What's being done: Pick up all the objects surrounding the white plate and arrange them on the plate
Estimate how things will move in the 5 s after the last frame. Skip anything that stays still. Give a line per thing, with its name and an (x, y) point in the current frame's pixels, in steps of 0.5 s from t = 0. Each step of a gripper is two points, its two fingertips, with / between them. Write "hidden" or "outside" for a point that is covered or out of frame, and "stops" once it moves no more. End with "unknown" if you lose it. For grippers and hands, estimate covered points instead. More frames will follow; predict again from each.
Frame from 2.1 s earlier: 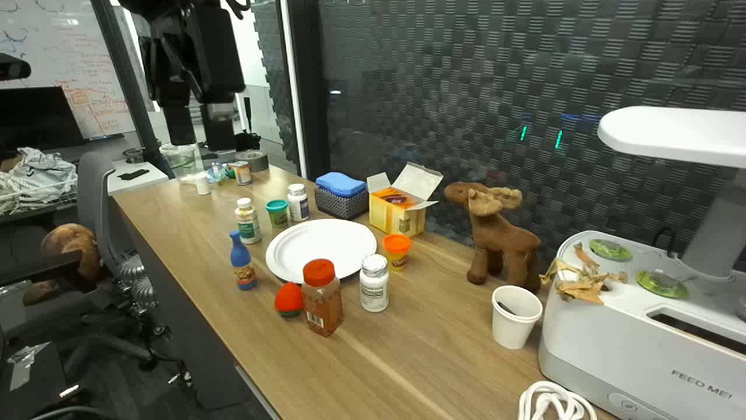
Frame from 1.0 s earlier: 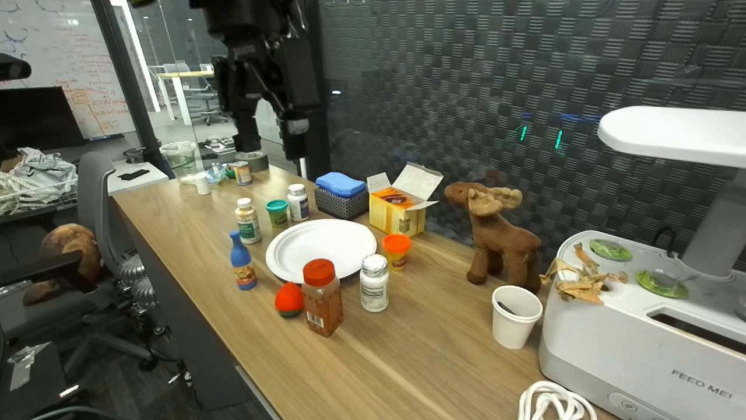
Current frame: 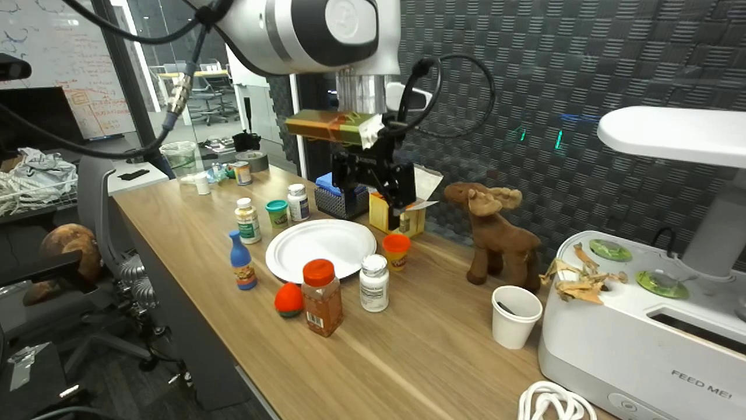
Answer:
yellow tub with orange lid: (396, 252) (396, 252) (396, 252) (396, 251) (389, 246) (361, 233) (341, 224) (342, 229) stops
gripper: (393, 228)/(353, 215) (402, 245)/(364, 230) (406, 248)/(369, 231) (400, 255)/(375, 244) (406, 250)/(385, 241) (377, 213)/(356, 207) (344, 230)/(325, 223) (346, 236)/(327, 229) (350, 236)/(330, 229) (356, 231)/(325, 222) (370, 195)/(331, 187)

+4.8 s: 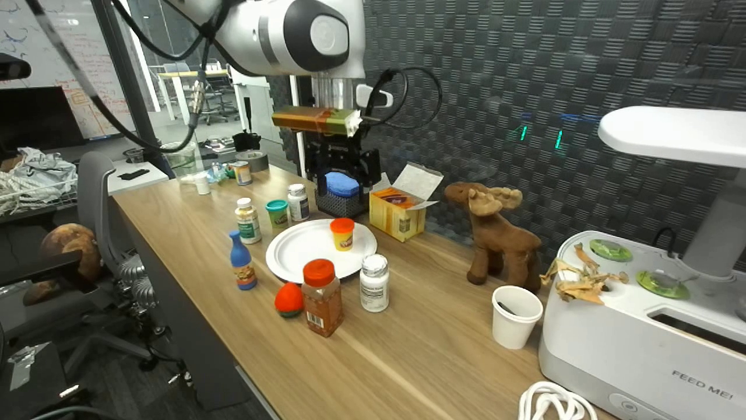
white pill bottle: (374, 284) (374, 284) (374, 284) (374, 284) (371, 266) (366, 244) (360, 238) (352, 240) (344, 242) stops
gripper: (363, 205)/(325, 197) (387, 218)/(345, 205) (393, 259)/(352, 236) (386, 277)/(348, 253) (376, 281)/(357, 269) (375, 254)/(356, 246) (354, 215)/(336, 209) (341, 229)/(324, 221) (346, 239)/(329, 231) (347, 242)/(327, 233) (345, 207)/(310, 194)

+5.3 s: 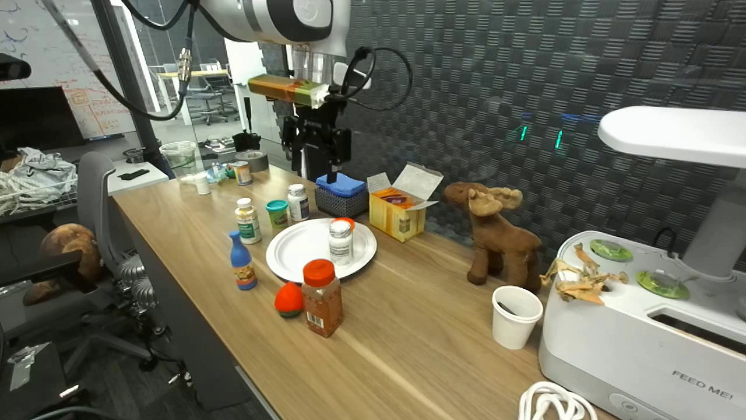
white bottle with purple label: (298, 203) (298, 203) (298, 203) (300, 203) (306, 195) (316, 181) (323, 185) (327, 206) (325, 209) (323, 216) (324, 220)
gripper: (331, 182)/(298, 171) (318, 190)/(291, 178) (305, 192)/(280, 181) (313, 194)/(287, 186) (313, 199)/(298, 195) (319, 180)/(305, 176) (336, 176)/(321, 172) (336, 203)/(322, 198) (333, 205)/(319, 199) (331, 213)/(317, 207) (334, 217)/(319, 210)

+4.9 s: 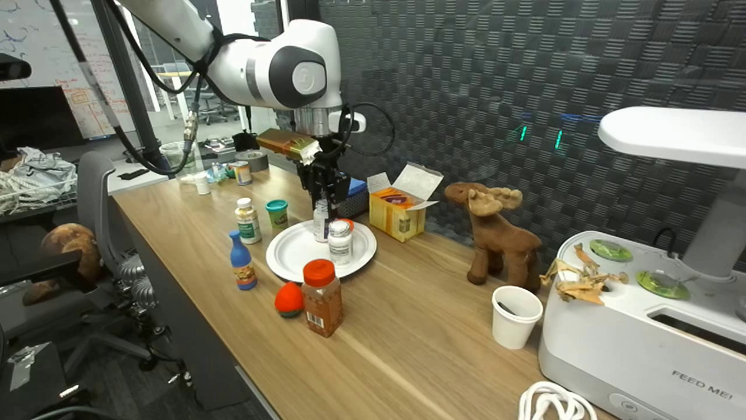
gripper: (333, 217)/(319, 211) (333, 215)/(312, 206) (317, 160)/(287, 152) (304, 146)/(272, 139) (297, 157)/(272, 149) (269, 179)/(253, 172) (280, 201)/(263, 193) (292, 205)/(272, 196) (287, 212)/(267, 200) (284, 215)/(274, 208) (279, 200)/(271, 194)

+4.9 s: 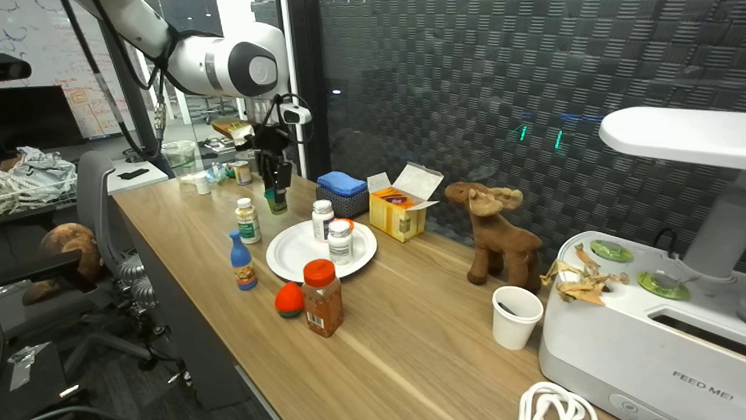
yellow tub with teal lid: (276, 199) (279, 201) (292, 223) (295, 230) (298, 236) stops
gripper: (280, 203)/(271, 196) (280, 202)/(275, 194) (294, 223)/(290, 213) (296, 231)/(295, 220) (297, 239)/(297, 227) (297, 240)/(297, 226) (281, 227)/(282, 207) (257, 213)/(257, 195) (248, 214)/(250, 197) (250, 212)/(250, 204) (248, 208)/(249, 203)

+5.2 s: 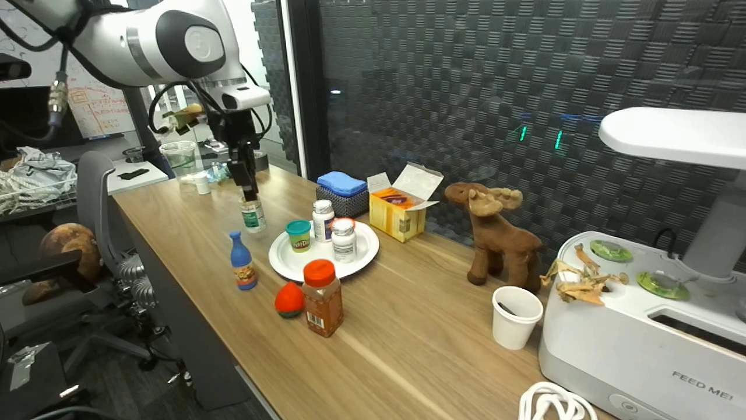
bottle with green label: (252, 211) (270, 192) (293, 214) (311, 232) (317, 240) (323, 234) (324, 230) stops
gripper: (253, 199)/(254, 193) (266, 171)/(270, 165) (295, 202)/(300, 195) (308, 217)/(313, 209) (315, 230)/(320, 222) (323, 222)/(326, 215) (325, 219)/(327, 212) (326, 218)/(329, 209) (317, 216)/(325, 197) (291, 224)/(306, 202) (258, 255)/(286, 227)

